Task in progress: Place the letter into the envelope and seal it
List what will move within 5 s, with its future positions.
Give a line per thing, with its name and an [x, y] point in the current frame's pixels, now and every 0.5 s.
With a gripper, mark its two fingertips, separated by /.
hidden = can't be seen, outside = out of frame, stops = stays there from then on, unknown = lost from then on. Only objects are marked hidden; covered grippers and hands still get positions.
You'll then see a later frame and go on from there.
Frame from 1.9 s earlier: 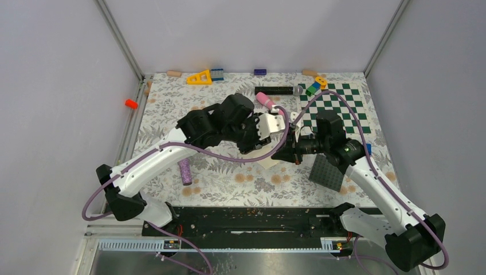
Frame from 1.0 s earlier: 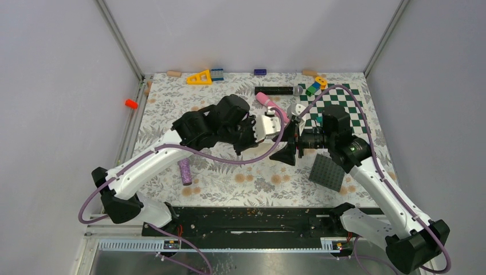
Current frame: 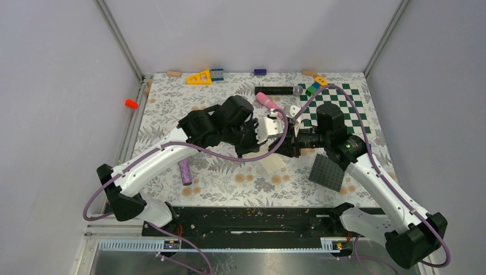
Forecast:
robot's left gripper: [259, 150]/[259, 150] [258, 149]/[258, 150] [257, 147]/[257, 147] [255, 146]/[255, 146] [254, 145]/[254, 145] [254, 145]/[254, 145] [245, 127]/[251, 151] [238, 112]/[247, 135] [255, 135]/[259, 155] [260, 143]/[263, 159] [262, 153]/[262, 155]
robot's right gripper: [268, 149]/[268, 147] [269, 153]/[270, 146] [271, 152]/[271, 150] [273, 155]/[274, 150] [274, 163]/[278, 147] [270, 156]/[272, 147] [271, 150]/[271, 150] [272, 154]/[272, 154] [270, 154]/[270, 154] stops

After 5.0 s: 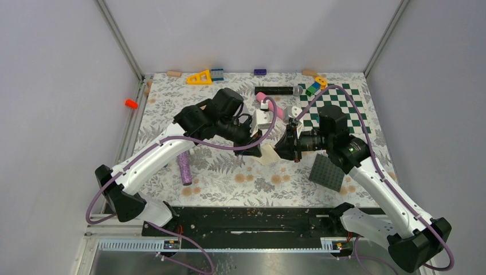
robot's left gripper: [262, 154]/[262, 155] [261, 157]/[261, 157] [259, 152]/[259, 152] [261, 156]/[261, 156] [259, 150]/[260, 166] [267, 149]/[267, 156] [266, 149]/[267, 159] [262, 151]/[263, 160] [258, 152]/[258, 160] [254, 152]/[255, 159] [256, 152]/[256, 153]
robot's right gripper: [267, 154]/[267, 154] [272, 159]/[276, 136] [280, 163]/[282, 137] [268, 160]/[271, 140] [268, 153]/[268, 153] [270, 157]/[270, 157] [271, 156]/[271, 156] [272, 156]/[272, 156] [272, 153]/[272, 153] stops

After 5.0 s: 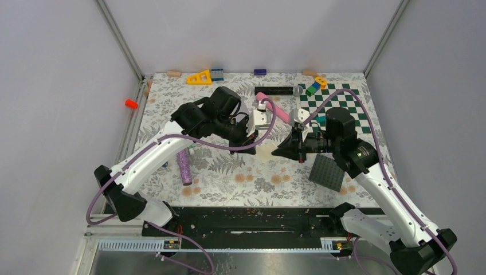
cream folded letter: [267, 152] [268, 153] [269, 153] [269, 155] [268, 156] [267, 157] [267, 157] [270, 150] [269, 127] [273, 125] [274, 122]
robot's left gripper: [256, 152]/[256, 153] [258, 154]/[258, 155] [259, 156]/[259, 156] [259, 156]/[259, 157] [258, 157]/[258, 158] [257, 147]/[258, 159] [267, 149]/[268, 156] [269, 153]/[269, 153] [264, 123]/[264, 123] [267, 122]/[267, 122] [268, 119]/[268, 120]
robot's right gripper: [272, 152]/[272, 152] [269, 156]/[270, 138] [265, 146]/[265, 146] [271, 160]/[271, 141] [273, 154]/[273, 154] [273, 153]/[273, 153] [272, 155]/[272, 155] [271, 162]/[274, 143] [277, 131]/[286, 117] [275, 125]/[276, 114] [275, 122]/[275, 122]

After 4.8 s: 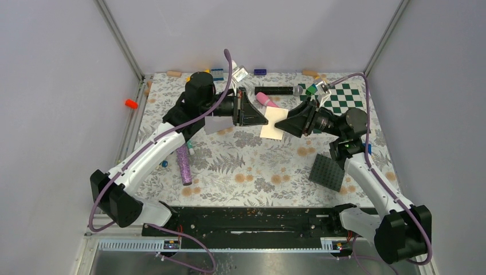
cream folded letter: [274, 123] [275, 120] [281, 122] [284, 122] [284, 123] [285, 121] [289, 121] [288, 126] stops
robot's left gripper: [268, 120]/[268, 120] [256, 110]/[264, 117] [221, 100]/[237, 111] [211, 111]/[229, 120] [209, 112]/[227, 121] [210, 115]/[228, 123] [210, 115]/[229, 123] [211, 115]/[229, 123] [210, 114]/[228, 122] [197, 107]/[216, 117] [188, 109]/[208, 109]
robot's right gripper: [275, 123]/[275, 119] [275, 121]/[275, 121] [281, 119]/[281, 119] [284, 120]/[284, 120] [284, 123]/[284, 123] [285, 119]/[285, 119] [289, 119]/[293, 119] [288, 120]/[300, 122] [290, 116]/[305, 118] [281, 100]/[296, 100] [249, 96]/[262, 95]

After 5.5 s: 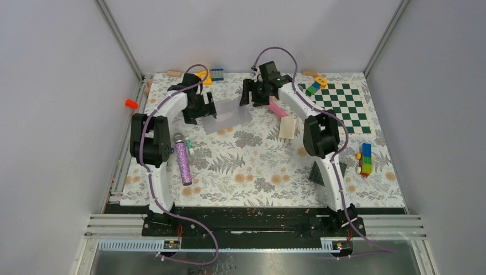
robot's left gripper: [197, 123]/[215, 117] [199, 128]/[217, 122] [201, 129]/[218, 121] [202, 128]/[219, 120] [203, 128]/[220, 119] [204, 128]/[220, 119] [205, 130]/[220, 120] [206, 131]/[220, 121] [207, 129]/[220, 120] [208, 124]/[220, 115] [206, 122]/[218, 111]
robot's right gripper: [240, 105]/[253, 106] [240, 107]/[253, 108] [241, 107]/[254, 109] [242, 110]/[255, 112] [242, 110]/[255, 113] [238, 112]/[250, 115] stops

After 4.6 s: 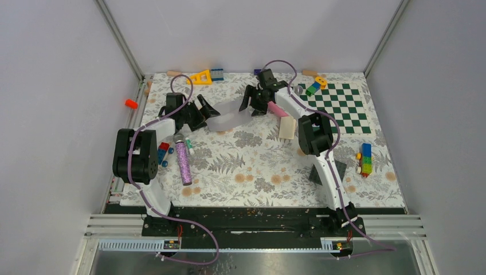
pale lavender-grey envelope: [228, 115] [226, 115] [226, 115] [225, 112] [222, 111] [220, 110] [220, 110] [221, 106] [224, 104] [236, 124] [247, 150]
robot's left gripper: [208, 123]/[220, 114] [204, 122]/[217, 111] [203, 123]/[217, 113] [210, 124]/[223, 113] [210, 122]/[219, 114] [211, 121]/[215, 117] [211, 120]/[212, 119] [212, 116]/[212, 116] [214, 111]/[214, 111] [223, 131]/[223, 131] [228, 153]/[228, 153]
robot's right gripper: [239, 111]/[251, 116] [238, 112]/[249, 117] [237, 113]/[248, 119] [232, 116]/[243, 122] [231, 117]/[241, 123] [231, 117]/[241, 123] [231, 117]/[241, 123] [231, 116]/[242, 122] [241, 97]/[252, 97] [257, 125]/[267, 117] [265, 146]/[270, 132]

